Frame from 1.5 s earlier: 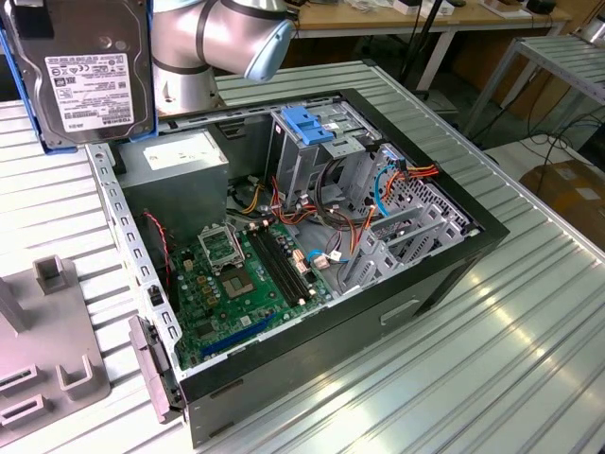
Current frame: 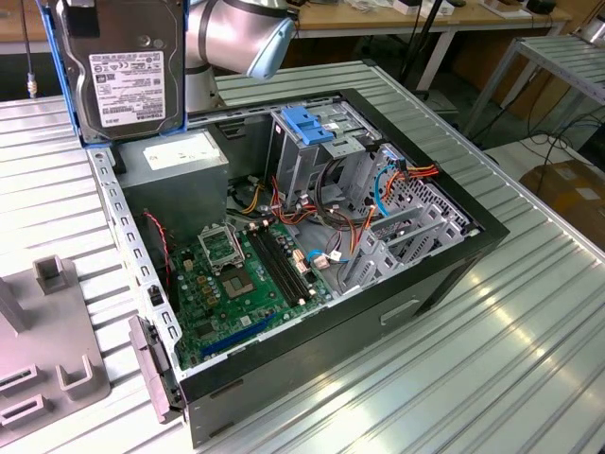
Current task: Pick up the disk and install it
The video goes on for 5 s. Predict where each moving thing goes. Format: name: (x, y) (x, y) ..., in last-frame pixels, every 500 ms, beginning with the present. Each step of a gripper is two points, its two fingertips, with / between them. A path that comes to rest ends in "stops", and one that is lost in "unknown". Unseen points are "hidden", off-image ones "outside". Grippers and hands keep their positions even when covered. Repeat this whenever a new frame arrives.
hard disk in blue caddy: (123, 58) (136, 57) (149, 57) (162, 56) (174, 56) (186, 57) (197, 58) (208, 60) (215, 62) stops
gripper: (80, 24)/(89, 41) (93, 24)/(102, 40) (108, 24)/(117, 39) (126, 23)/(136, 38) (138, 23)/(148, 38) (150, 24)/(160, 39) (163, 24)/(174, 39) (175, 26)/(186, 41) (185, 29)/(196, 44) stops

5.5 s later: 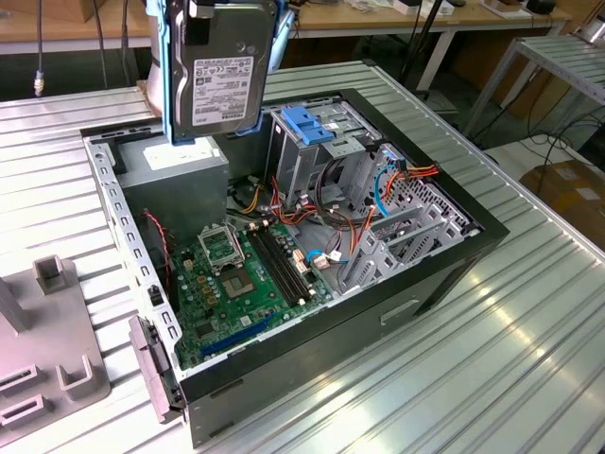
hard disk in blue caddy: (219, 65) (223, 69) (228, 73) (232, 77) (235, 80) (239, 83) (242, 86) (247, 89) (250, 90) (255, 91) (261, 90)
gripper: (187, 31)/(198, 46) (189, 33)/(201, 49) (193, 38)/(205, 53) (197, 41)/(209, 56) (201, 44)/(214, 60) (206, 47)/(219, 63) (211, 51)/(224, 68) (215, 55)/(228, 71) (218, 56)/(231, 72) (221, 56)/(233, 73) (224, 57)/(236, 73)

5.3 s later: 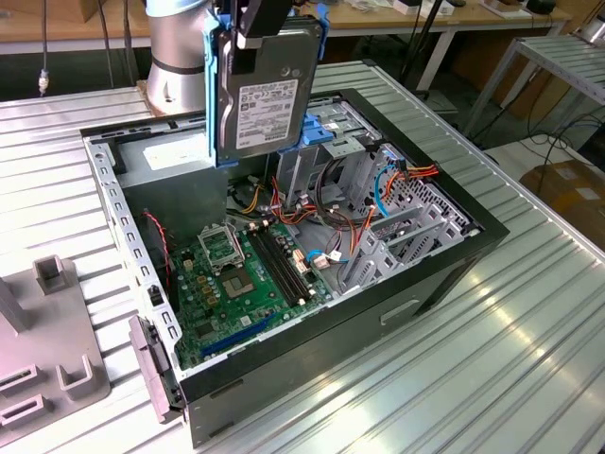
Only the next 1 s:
hard disk in blue caddy: (265, 90) (273, 96) (280, 101)
gripper: (230, 57)/(243, 73) (240, 62)/(252, 78) (249, 68)/(262, 84)

